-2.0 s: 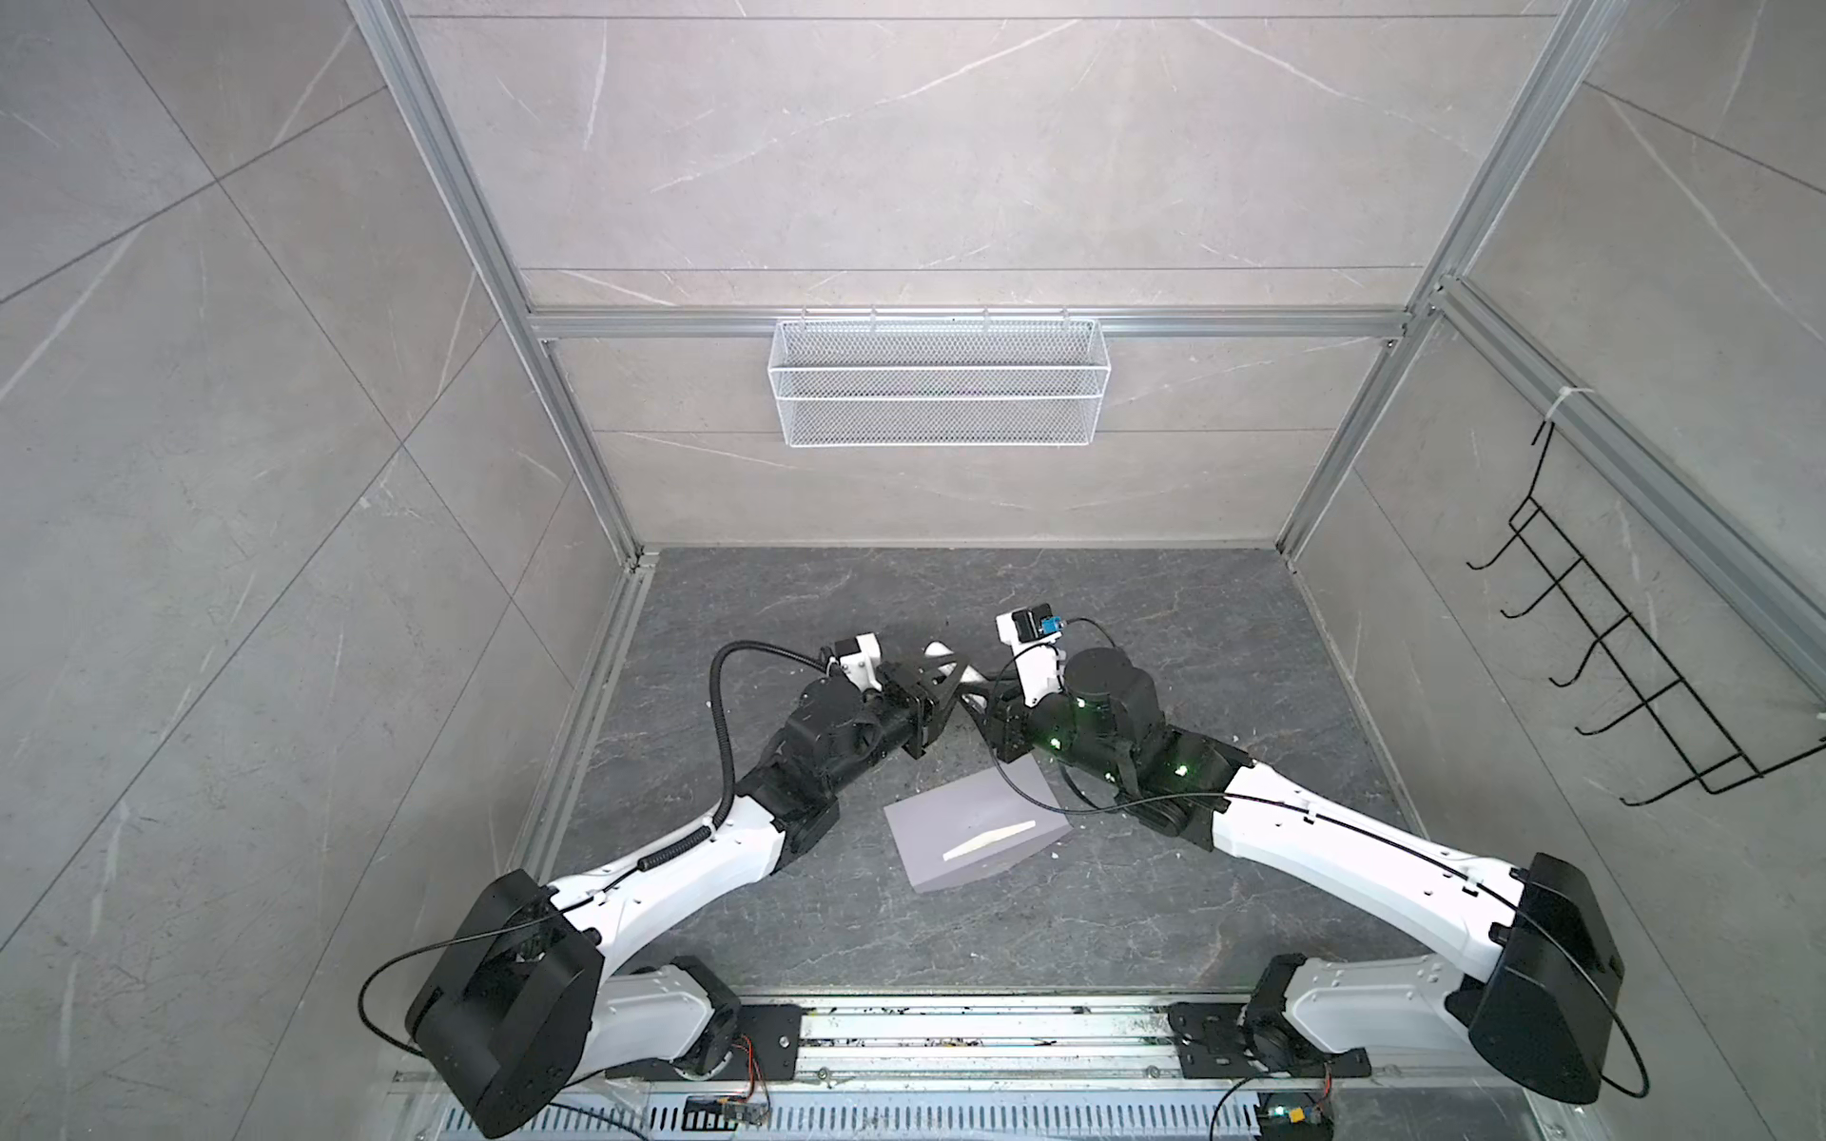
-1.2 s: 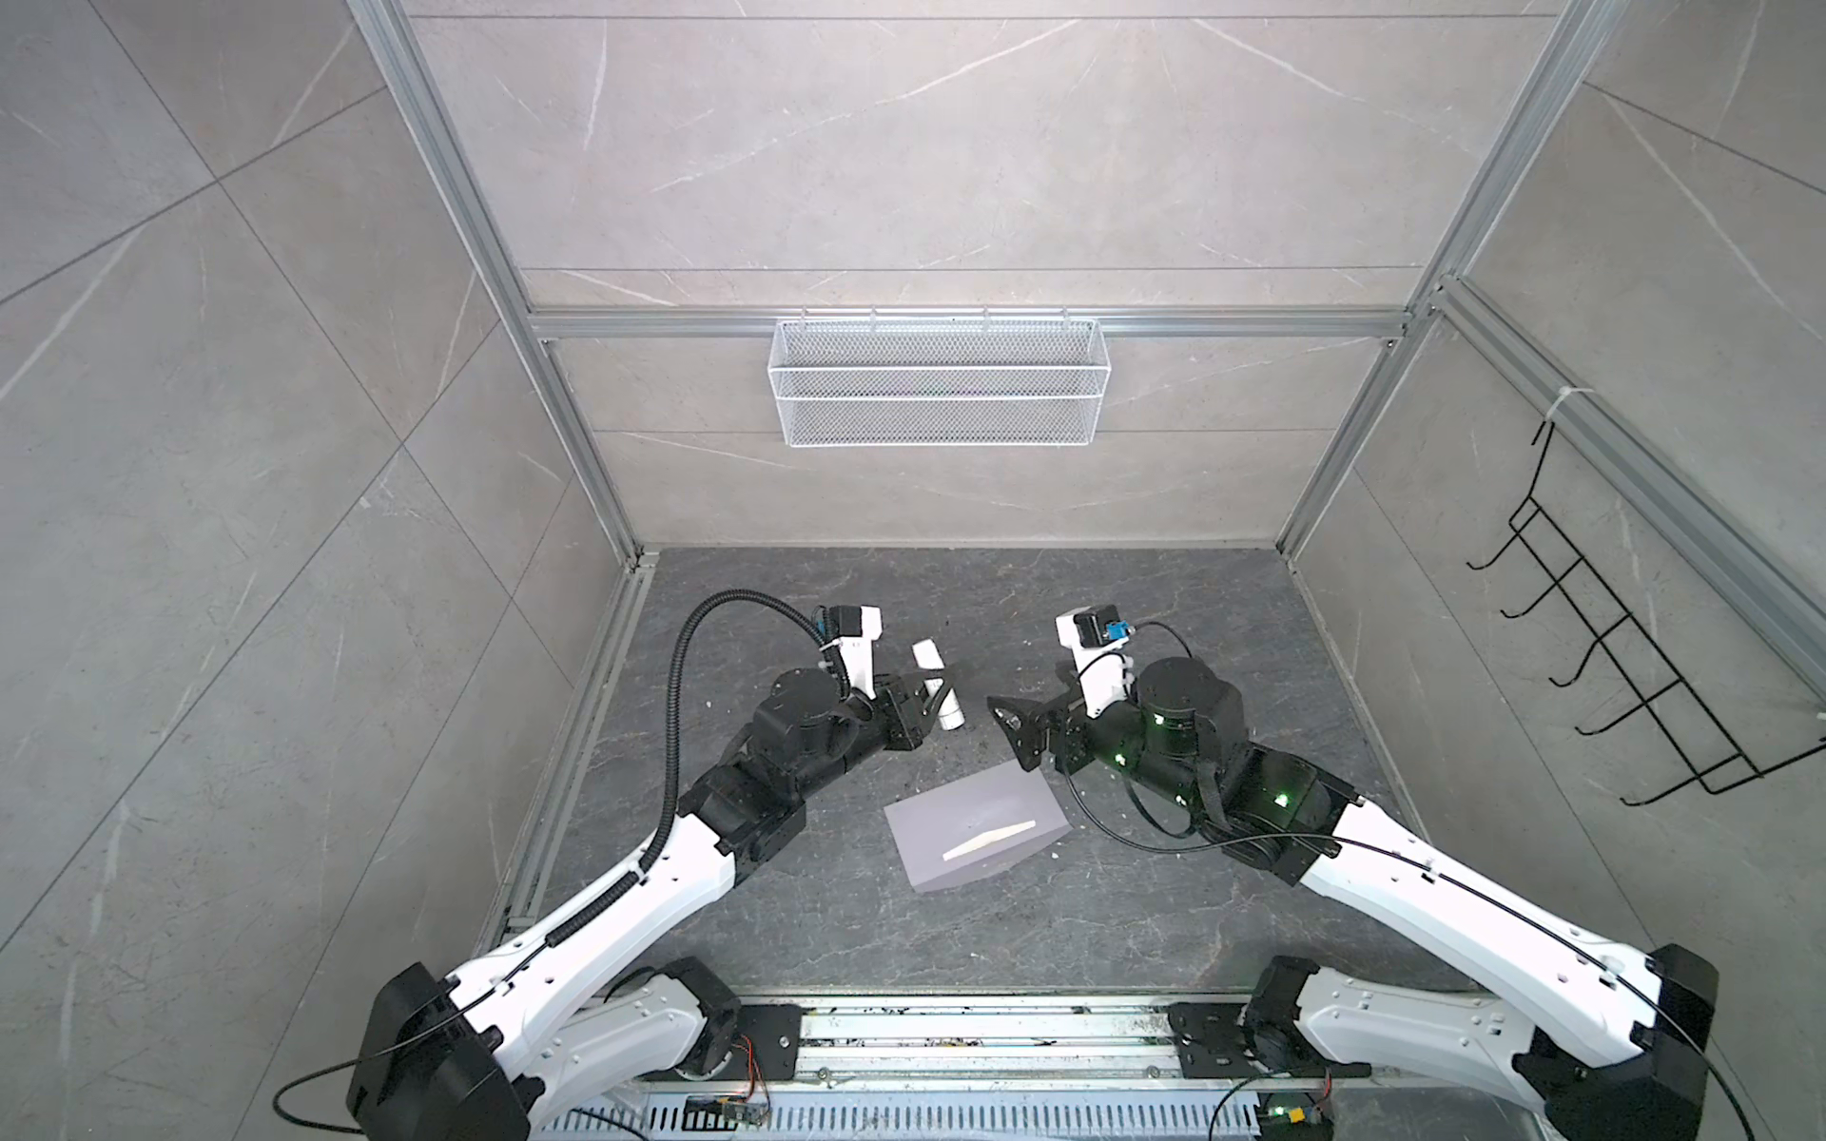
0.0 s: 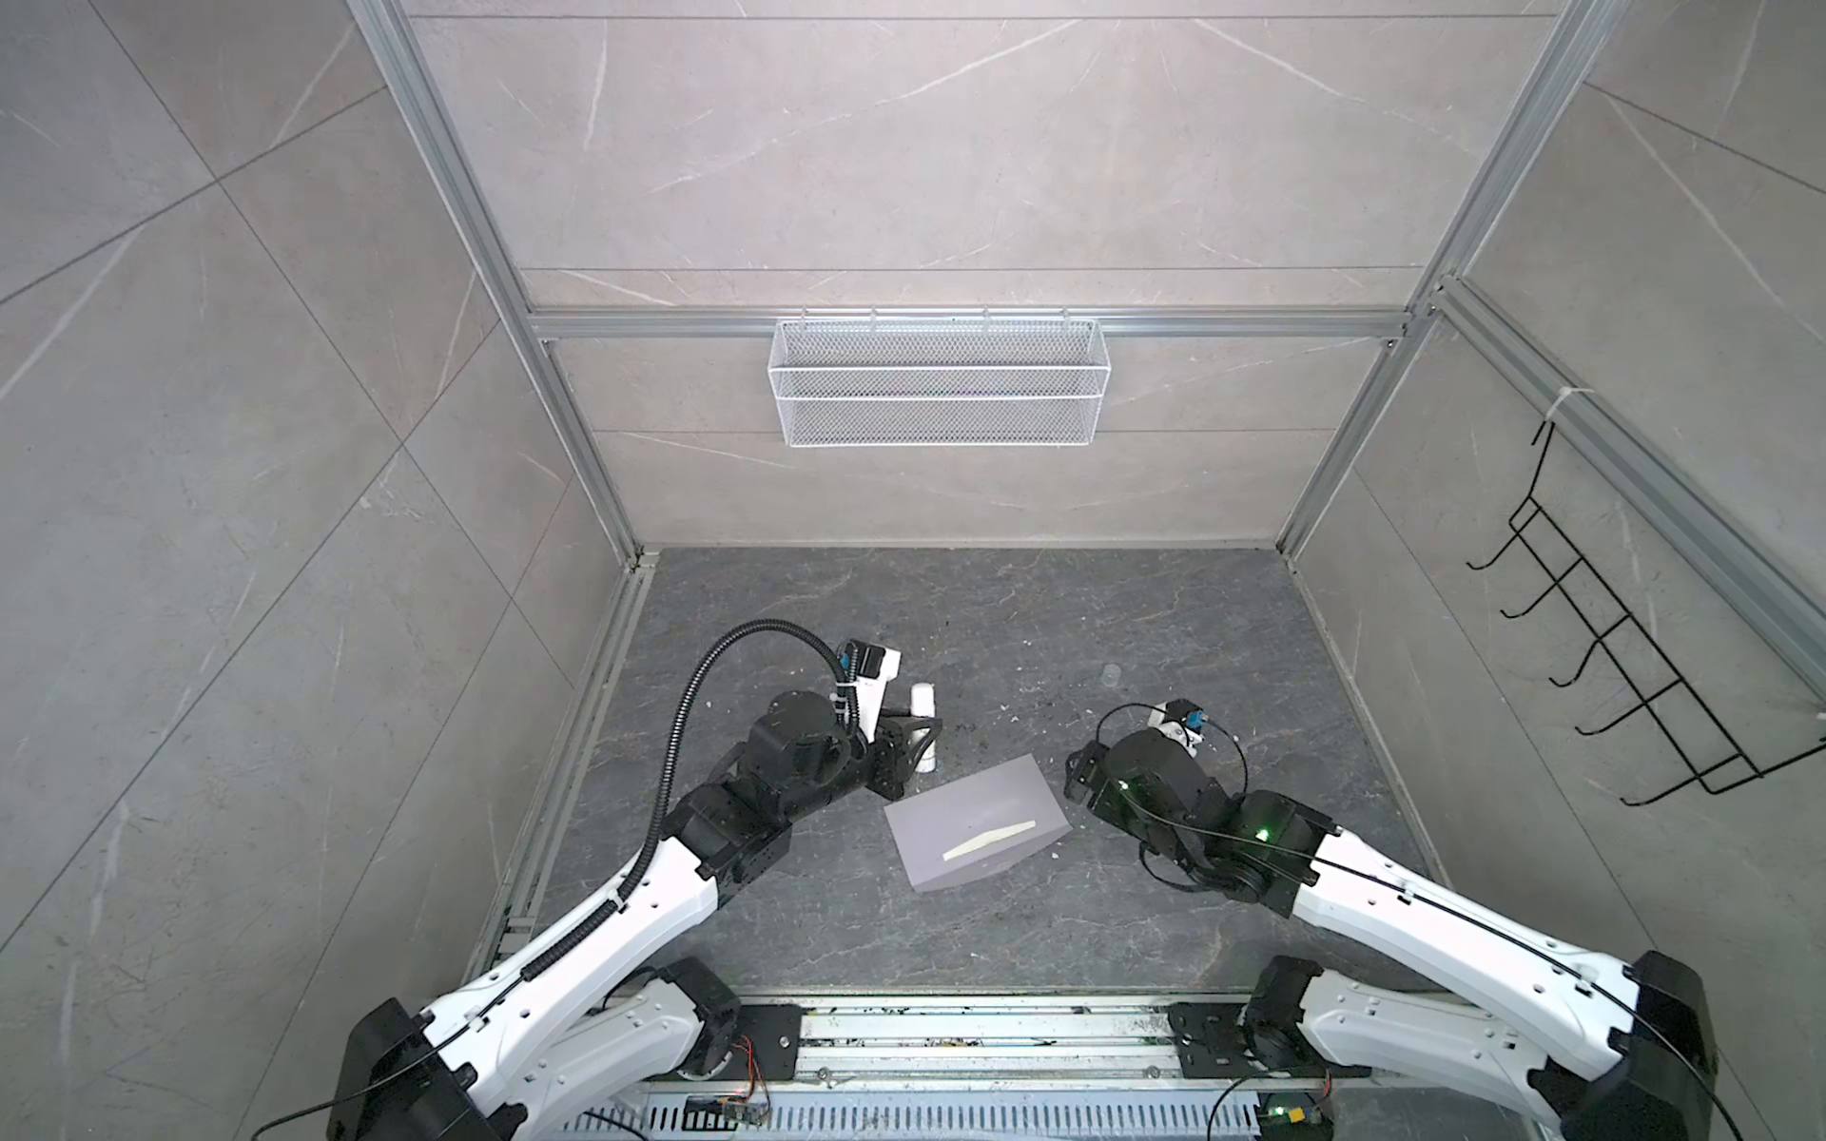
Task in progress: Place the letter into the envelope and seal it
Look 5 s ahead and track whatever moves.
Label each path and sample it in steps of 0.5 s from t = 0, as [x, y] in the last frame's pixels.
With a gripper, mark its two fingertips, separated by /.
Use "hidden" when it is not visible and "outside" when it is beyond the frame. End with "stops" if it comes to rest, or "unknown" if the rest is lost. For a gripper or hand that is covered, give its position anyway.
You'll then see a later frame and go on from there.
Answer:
grey envelope: [976, 824] [976, 824] [976, 824] [976, 824] [974, 830] [973, 835] [971, 834] [972, 824] [981, 808] [996, 791] [999, 784]
right gripper: [1067, 776]/[1073, 759] [1044, 824]/[1050, 813] [1024, 830]/[1033, 822] [1030, 839]/[1036, 830] [1030, 839]/[1036, 830] [1030, 839]/[1036, 830] [1028, 829]/[1034, 820] [1025, 807]/[1029, 797] [1023, 782]/[1022, 771] [1020, 759]/[1013, 748] [1015, 741]/[1006, 732]

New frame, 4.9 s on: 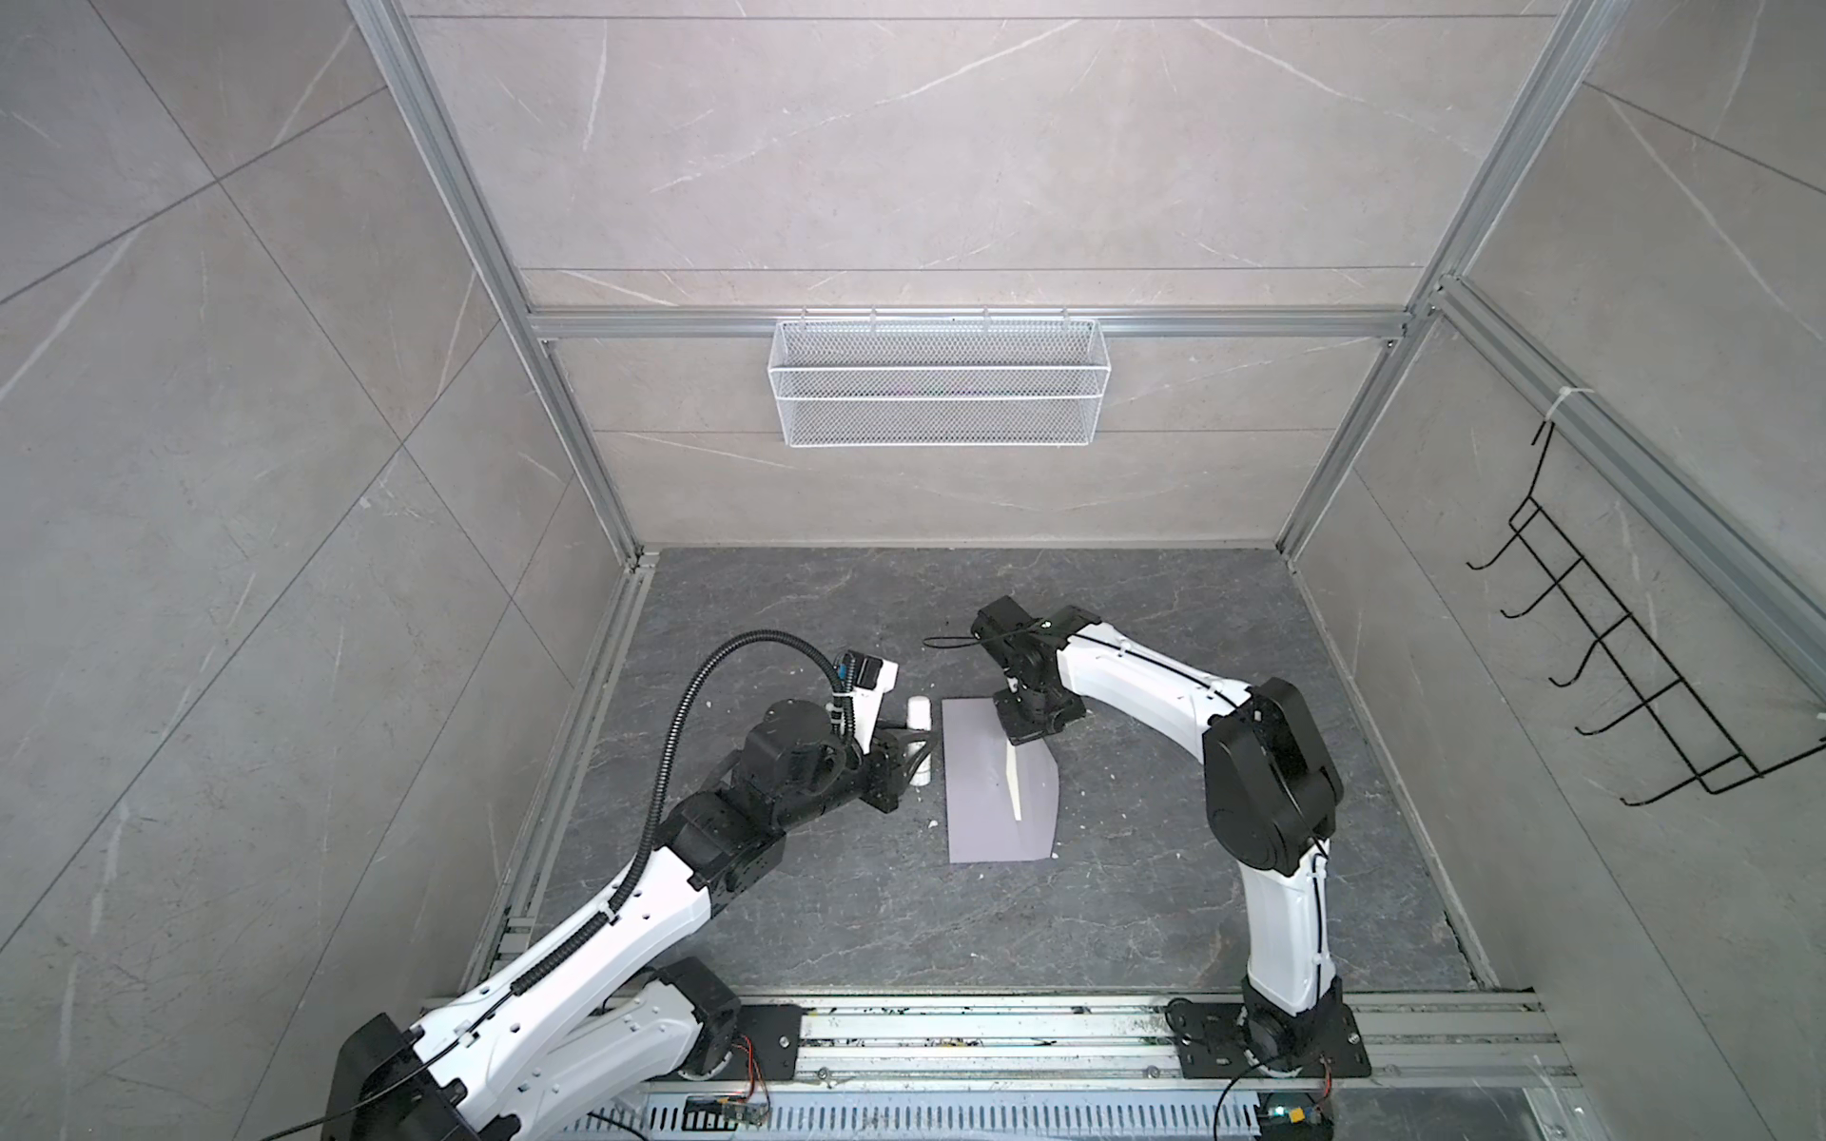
white glue stick: [919, 742] [919, 747] [916, 750] [924, 750] [934, 762] [944, 773] stops
left gripper: [939, 736]/[922, 742] [936, 742]/[919, 747] [933, 745]/[916, 750] [941, 745]/[924, 750] [952, 756]/[934, 760] [962, 767]/[944, 770] stops
right gripper: [1016, 742]/[1007, 733] [1010, 736]/[1001, 727] [1016, 719]/[1007, 705] [1064, 730]/[1059, 716] [1074, 740]/[1070, 730] [1084, 750]/[1081, 745] [1064, 756]/[1061, 749] [1048, 757]/[1045, 748] [1025, 764]/[1022, 757] [999, 779]/[996, 773] [993, 782]/[990, 777]

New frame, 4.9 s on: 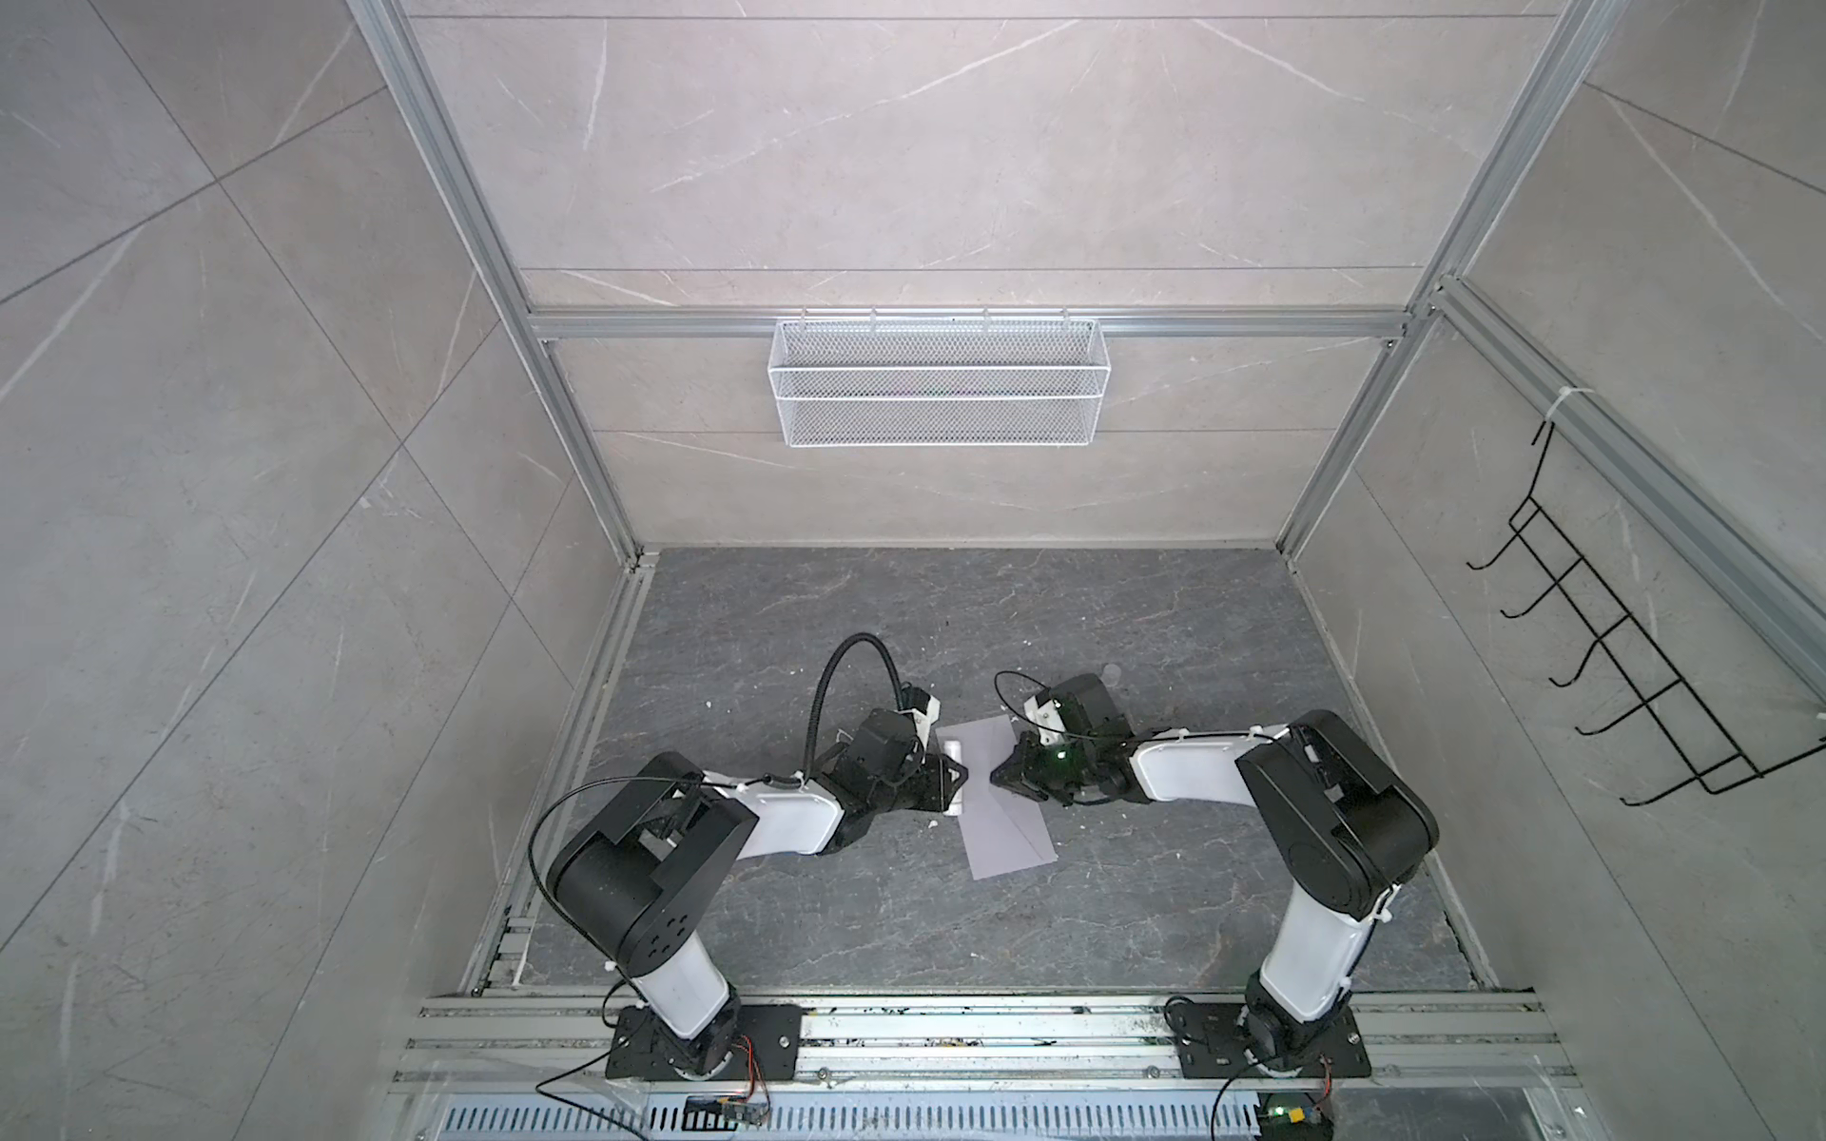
right gripper: [993, 782]/[990, 776] [993, 786]/[991, 780] [993, 790]/[992, 784] [996, 796]/[993, 790] [1008, 812]/[1005, 807] [1019, 827]/[1016, 822] [1017, 823]/[1014, 818] [1002, 806]/[999, 800] [993, 794]/[990, 788] [992, 779]/[990, 773] [995, 760]/[995, 754]

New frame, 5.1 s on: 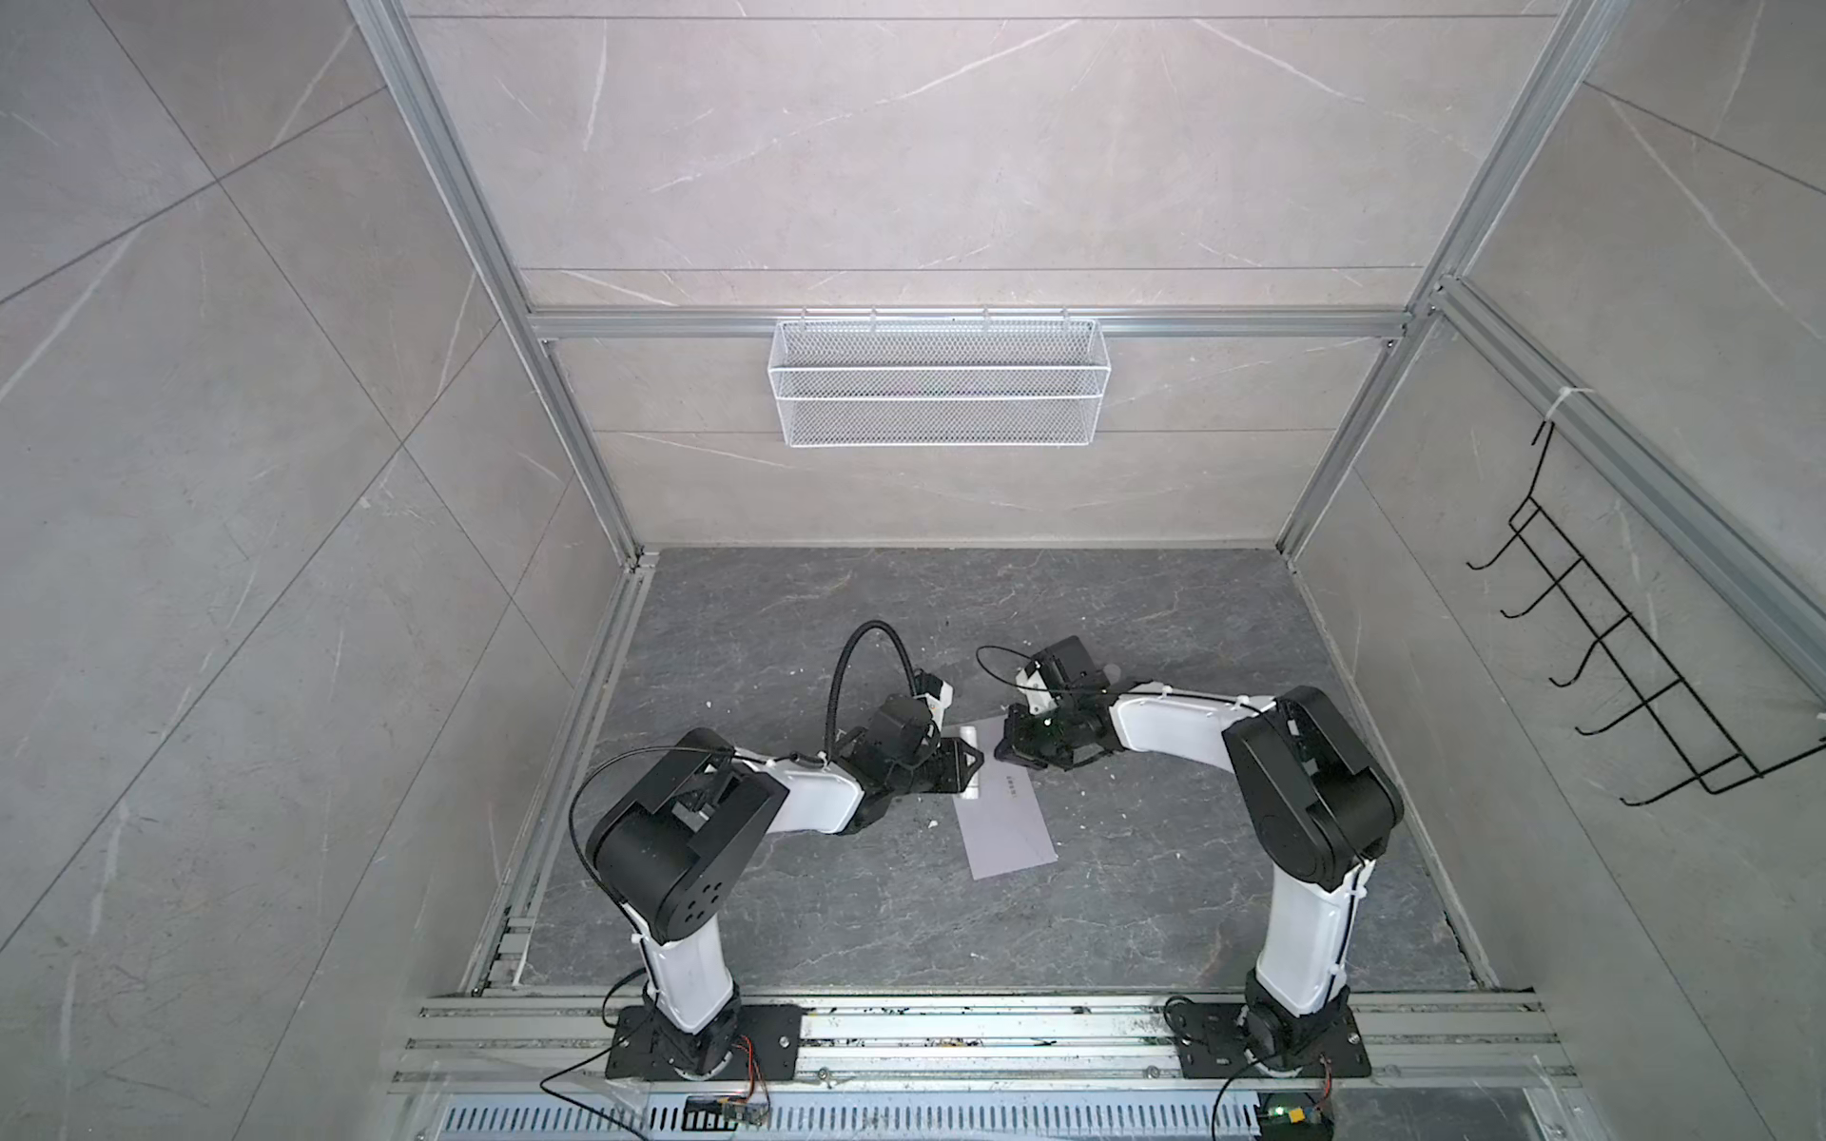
white glue stick: [967, 762] [967, 762] [967, 762] [967, 762] [966, 756] [958, 733] [944, 734] [940, 736] [939, 738] [946, 727] [963, 709]
left gripper: [984, 759]/[967, 759] [984, 759]/[967, 759] [984, 759]/[967, 759] [984, 758]/[967, 759] [983, 750]/[966, 753] [975, 725]/[958, 730] [961, 728]/[944, 731] [957, 730]/[940, 733] [956, 733]/[939, 735] [960, 719]/[943, 722] [977, 700]/[960, 703]
right gripper: [996, 756]/[996, 750] [1001, 780]/[999, 774] [1005, 803]/[1003, 798] [1015, 826]/[1012, 820] [1023, 827]/[1023, 817] [1024, 799]/[1024, 786] [1007, 786]/[1007, 775] [993, 768]/[993, 757] [981, 760]/[983, 748] [995, 731]/[995, 720] [971, 752]/[974, 743]

